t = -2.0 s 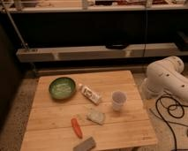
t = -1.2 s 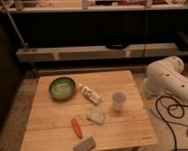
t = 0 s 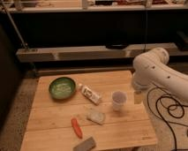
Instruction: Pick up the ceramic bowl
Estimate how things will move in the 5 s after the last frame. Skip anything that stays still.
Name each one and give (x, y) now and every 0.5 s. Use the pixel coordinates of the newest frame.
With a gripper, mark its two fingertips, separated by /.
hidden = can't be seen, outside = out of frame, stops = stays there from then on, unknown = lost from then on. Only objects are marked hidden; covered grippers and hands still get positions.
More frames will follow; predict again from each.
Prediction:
robot's right gripper: (136, 103)/(131, 86) (124, 100)/(118, 83) (112, 99)/(106, 82) (98, 98)/(92, 81) (91, 96)/(85, 80) (89, 94)/(84, 79) (88, 92)/(82, 78) (87, 91)/(81, 77) (85, 91)/(79, 77) (84, 92)/(77, 77) (84, 93)/(76, 77)

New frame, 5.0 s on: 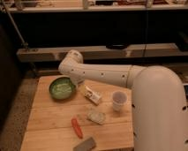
robot's right gripper: (84, 93)/(76, 77) (83, 94)/(74, 78) (83, 95)/(73, 80) (83, 96)/(72, 81) (83, 96)/(72, 81) (80, 94)/(68, 78) (78, 95)/(66, 80) (79, 93)/(68, 78) (76, 87)/(66, 72) (76, 90)/(65, 75) (75, 90)/(64, 76)

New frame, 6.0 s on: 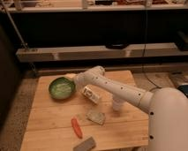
green ceramic bowl: (62, 88) (62, 88) (62, 88) (61, 88) (60, 87) (60, 87) (60, 87) (60, 87) (60, 86) (61, 85) (61, 83)
robot's right gripper: (76, 90)/(65, 76) (76, 91)/(65, 77) (75, 93)/(64, 79) (74, 92)/(64, 81) (72, 92)/(65, 82) (73, 92)/(65, 84) (74, 93)/(65, 84) (74, 93)/(65, 85) (71, 91)/(67, 87) (70, 89)/(69, 89) (69, 87)/(68, 87)

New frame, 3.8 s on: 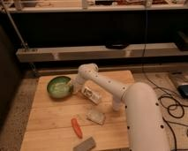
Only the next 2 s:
green ceramic bowl: (60, 87) (61, 85) (61, 83) (61, 83) (60, 82)
robot's right gripper: (73, 92)/(66, 86) (70, 89)/(69, 89) (70, 89)/(69, 88) (69, 87)/(68, 87) (69, 86)/(68, 86)

